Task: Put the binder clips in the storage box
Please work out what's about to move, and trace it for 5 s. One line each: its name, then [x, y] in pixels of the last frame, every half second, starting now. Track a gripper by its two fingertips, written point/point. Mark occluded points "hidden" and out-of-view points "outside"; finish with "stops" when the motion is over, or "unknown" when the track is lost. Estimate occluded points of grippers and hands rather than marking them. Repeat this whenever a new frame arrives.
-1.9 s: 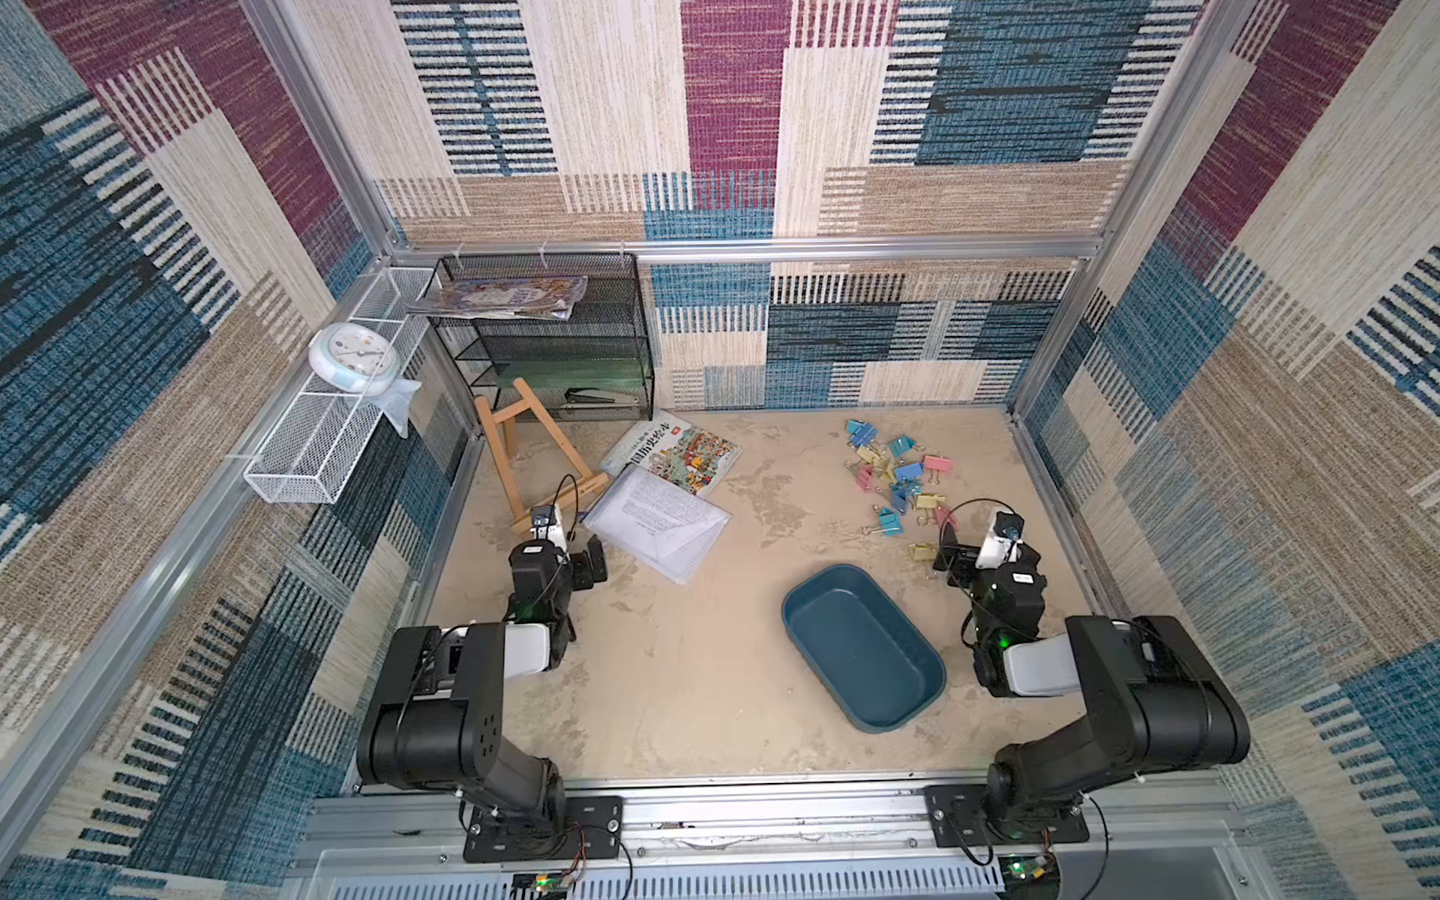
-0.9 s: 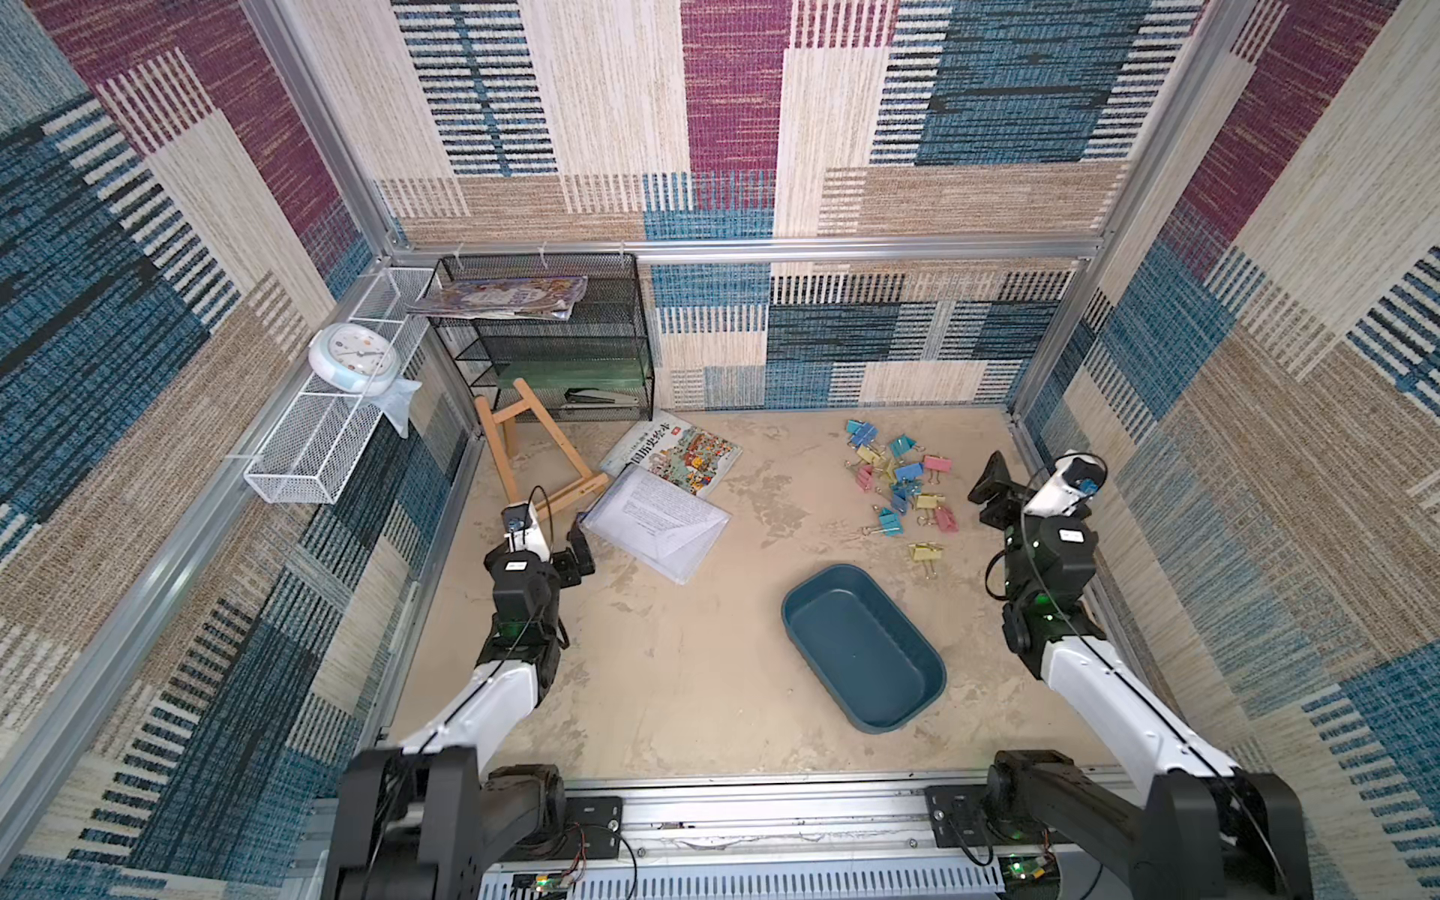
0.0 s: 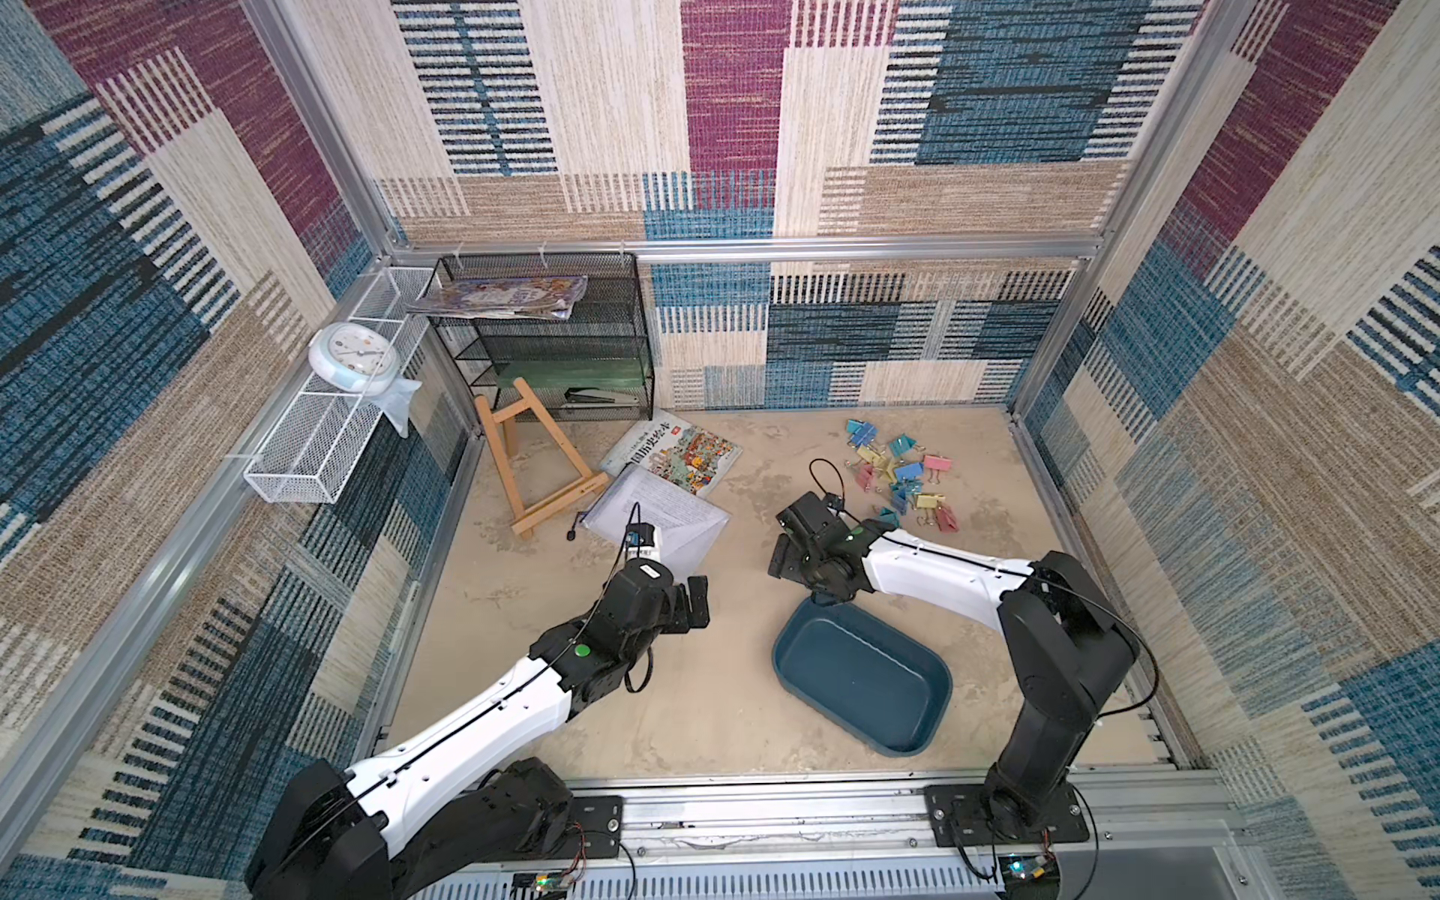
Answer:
teal storage box: [862, 675] [862, 675] [856, 671] [814, 652] [799, 639] stops
yellow binder clip: hidden hidden [925, 553] hidden hidden hidden [924, 542] [845, 571] [770, 622] [757, 640] [758, 641]
left gripper: [702, 578]/[704, 619] [803, 603]/[792, 634] [814, 612]/[799, 635] [764, 621]/[746, 638] [738, 626]/[722, 641] [717, 609]/[712, 638] [707, 596]/[709, 637] [699, 589]/[704, 631] [686, 589]/[693, 632] stops
right gripper: [783, 538]/[772, 571] [880, 540]/[866, 573] [905, 550]/[889, 586] [895, 544]/[881, 580] [909, 523]/[896, 551] [920, 529]/[913, 548] [930, 531]/[926, 543] [854, 564]/[852, 574] [779, 610]/[779, 621] [761, 621]/[764, 636] [757, 610]/[761, 635]

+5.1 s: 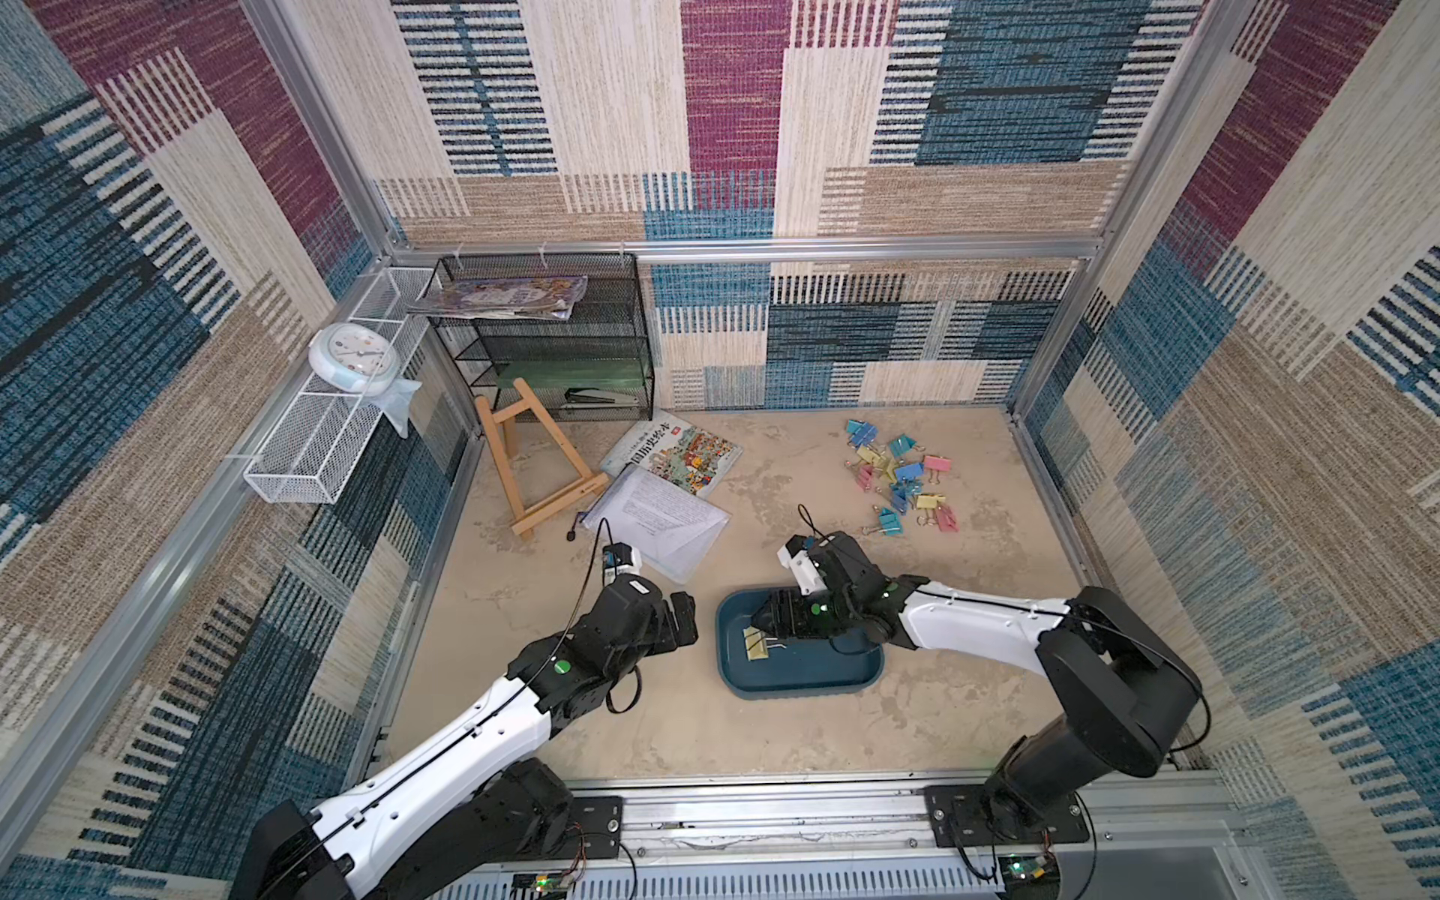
teal binder clip: [889, 522] hidden [889, 522] [889, 522] hidden [886, 527] [830, 582] [770, 651] [750, 665] [760, 670] [760, 670]
right gripper: [756, 607]/[760, 634] [821, 524]/[828, 553] [875, 500]/[873, 522] [873, 506]/[871, 526] [880, 515]/[878, 526] [881, 516]/[881, 527] [827, 562]/[831, 574] [768, 629]/[772, 642] [746, 637]/[751, 652] [774, 586]/[778, 617] [850, 454]/[842, 486]

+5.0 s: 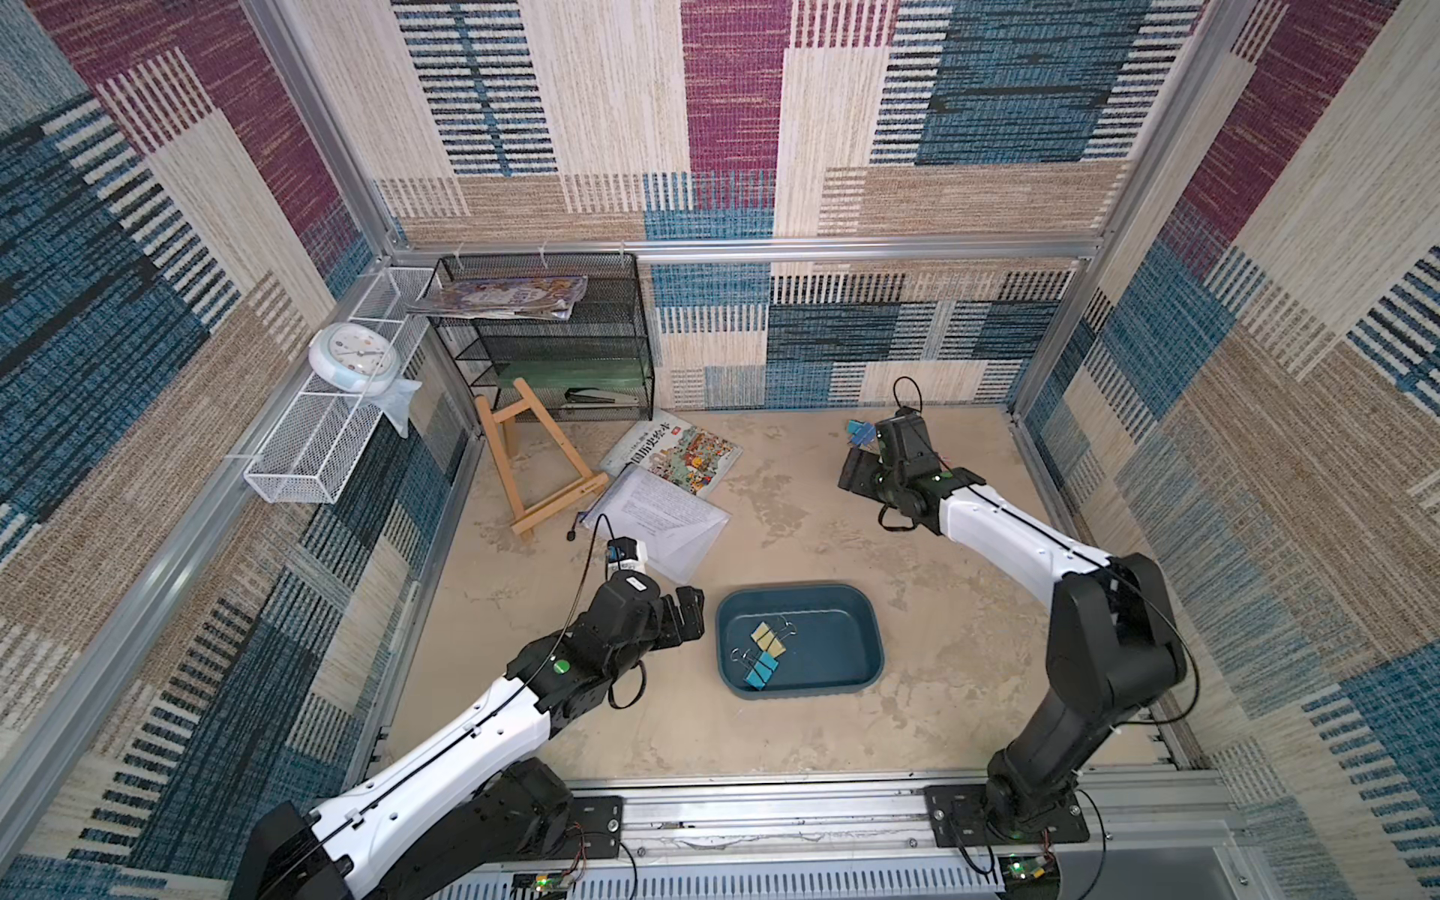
blue binder clip: hidden [898, 500] hidden hidden hidden hidden [858, 516] [771, 600] [742, 627] [742, 644] [742, 648]
right gripper: [850, 454]/[842, 486] [864, 463]/[860, 490] [871, 481]/[871, 504] [874, 490]/[874, 506] [878, 498]/[878, 509] [878, 501]/[879, 512] [854, 525]/[857, 536] [772, 608]/[774, 617] [745, 626]/[747, 639] [745, 609]/[745, 637] [803, 509]/[802, 542]

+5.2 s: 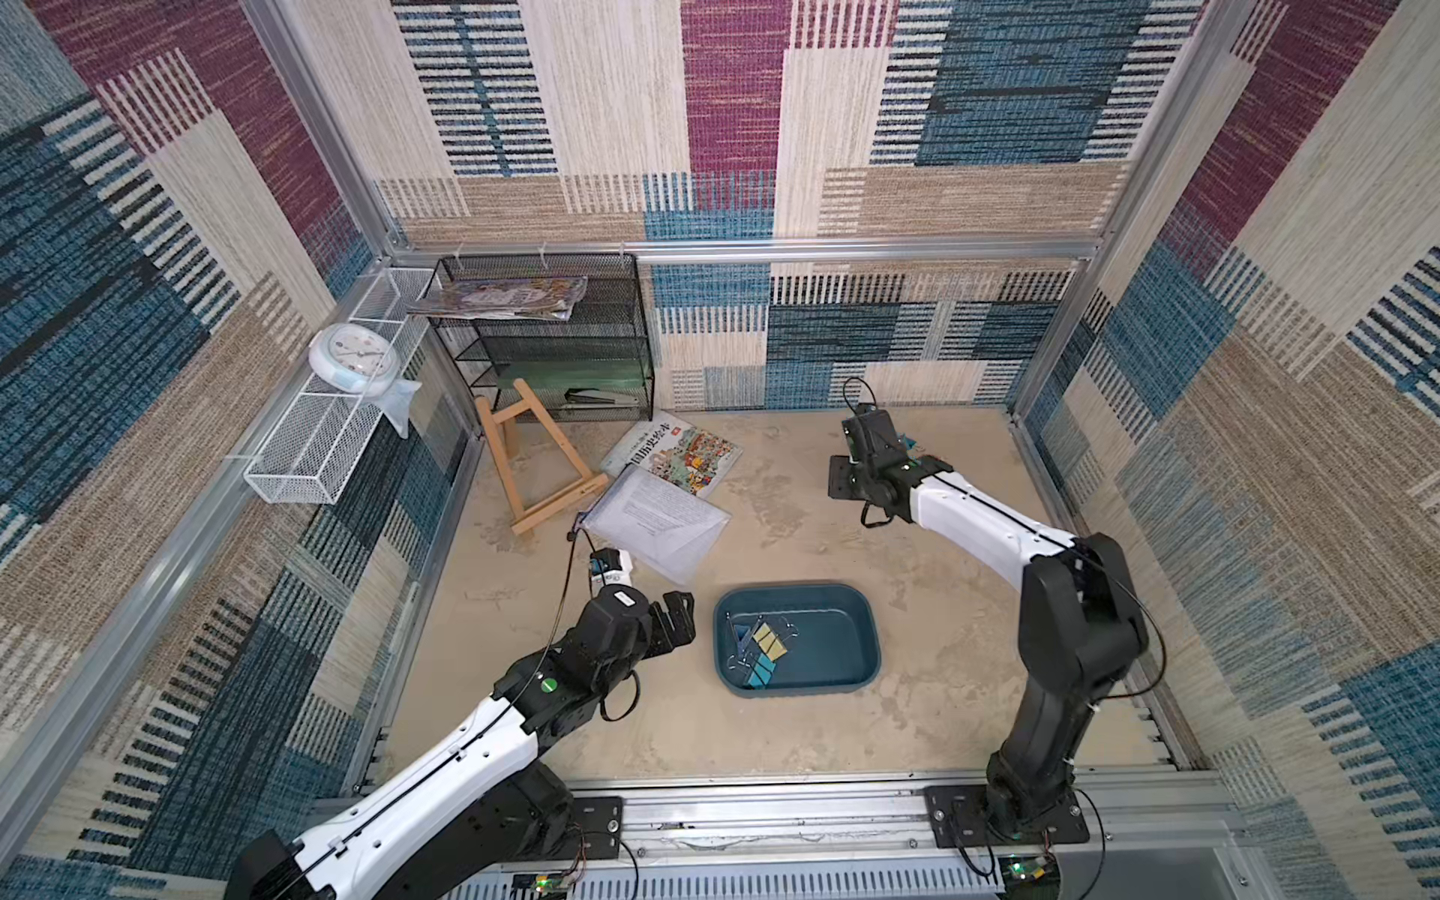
pink binder clip: hidden [864, 477] [867, 485] [865, 495] [859, 501] [857, 504] [851, 501] [812, 551] [770, 600] [757, 617] [756, 628]
right gripper: [832, 461]/[830, 495] [810, 448]/[819, 477] [813, 454]/[824, 479] [819, 459]/[828, 484] [827, 459]/[831, 486] [827, 472]/[834, 491] [836, 479]/[841, 491] [819, 528]/[821, 540] [782, 579]/[785, 593] [777, 582]/[782, 606] [792, 567]/[799, 607]

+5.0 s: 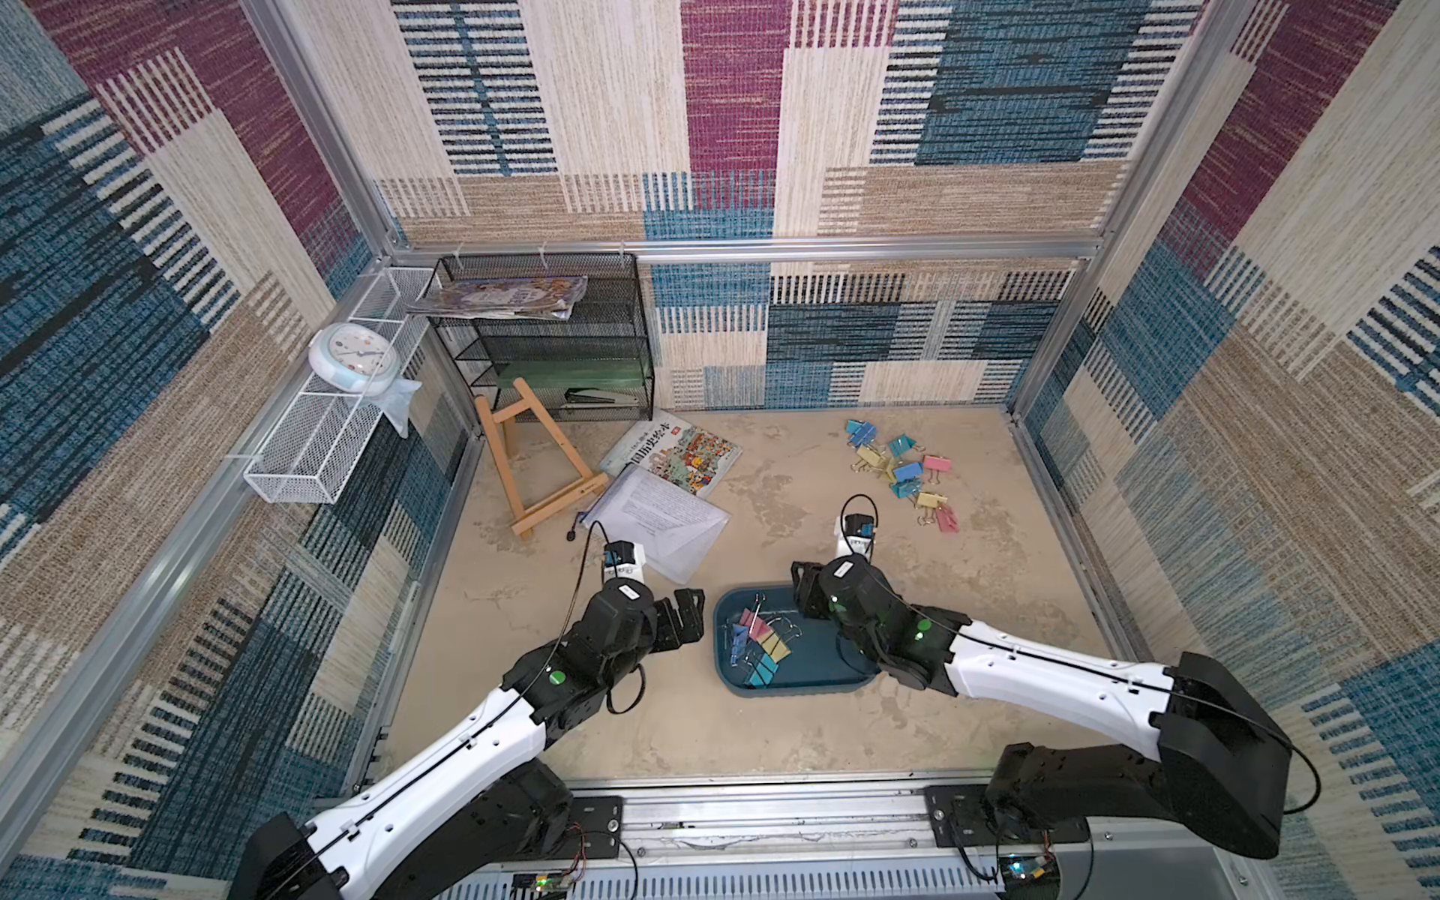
pink binder clip: [945, 517] [945, 517] [945, 517] [945, 518] [944, 520] [915, 526] [837, 591] [798, 625] stops
right gripper: [792, 567]/[799, 607] [850, 535]/[852, 568] [908, 503]/[906, 529] [927, 497]/[926, 516] [923, 507]/[927, 520] [918, 518]/[918, 530] [854, 578]/[854, 589] [816, 608]/[817, 619] [812, 585]/[821, 609] [838, 553]/[850, 584] [877, 526]/[887, 555]

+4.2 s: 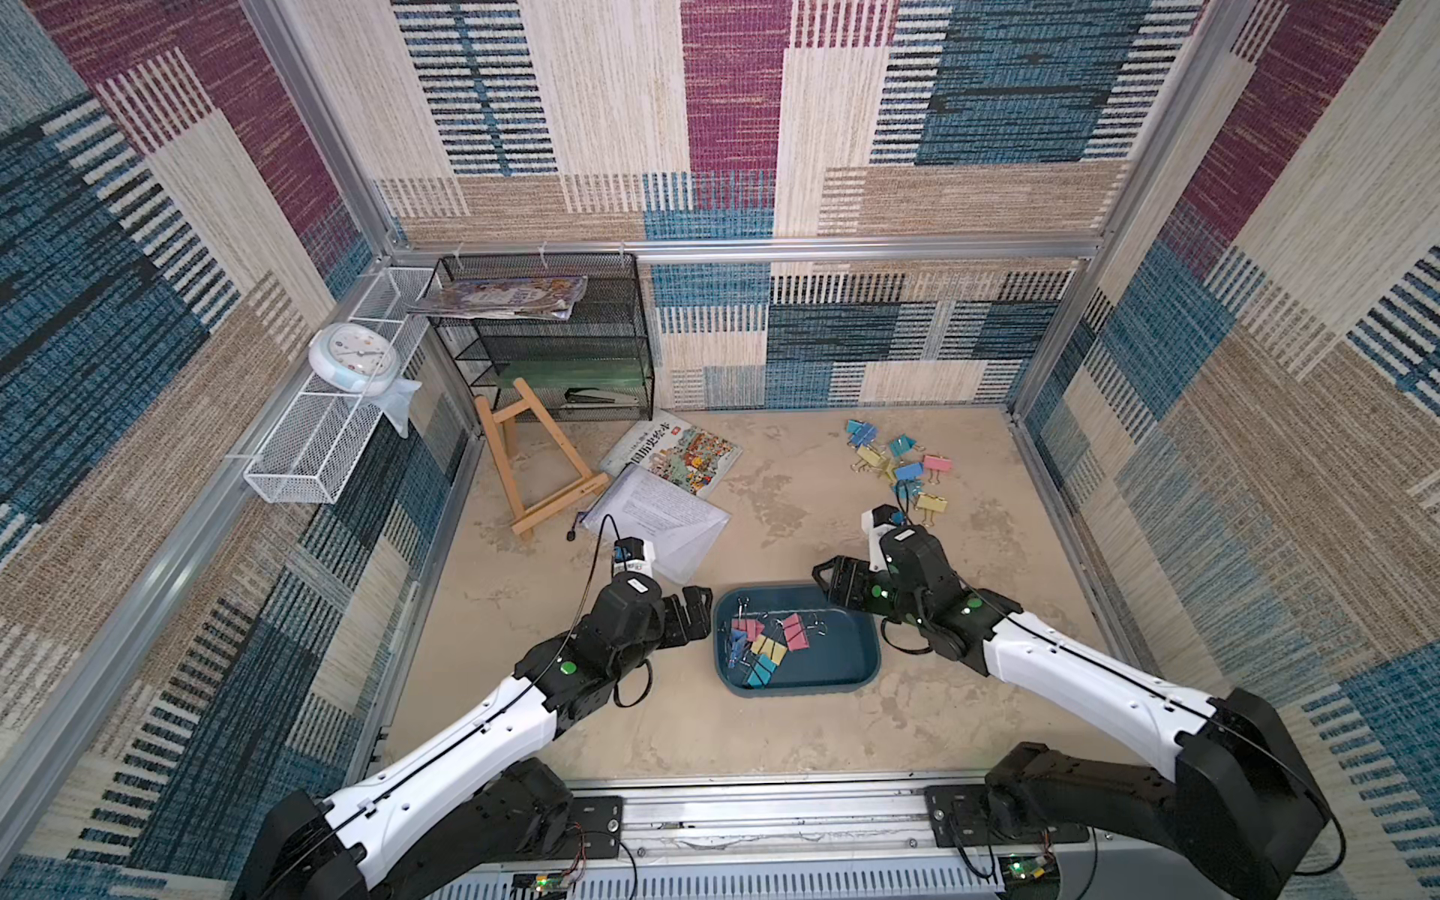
yellow binder clip: [929, 502] [929, 502] [929, 502] [929, 502] hidden hidden [799, 607] [790, 618] stops
right gripper: [814, 569]/[828, 601] [853, 542]/[865, 572] [893, 515]/[902, 544] [932, 488]/[938, 515] [933, 496]/[937, 509] [862, 556]/[863, 566] [808, 602]/[808, 612] [784, 607]/[789, 623] [795, 562]/[807, 591] [852, 495]/[862, 520] [889, 452]/[898, 473]

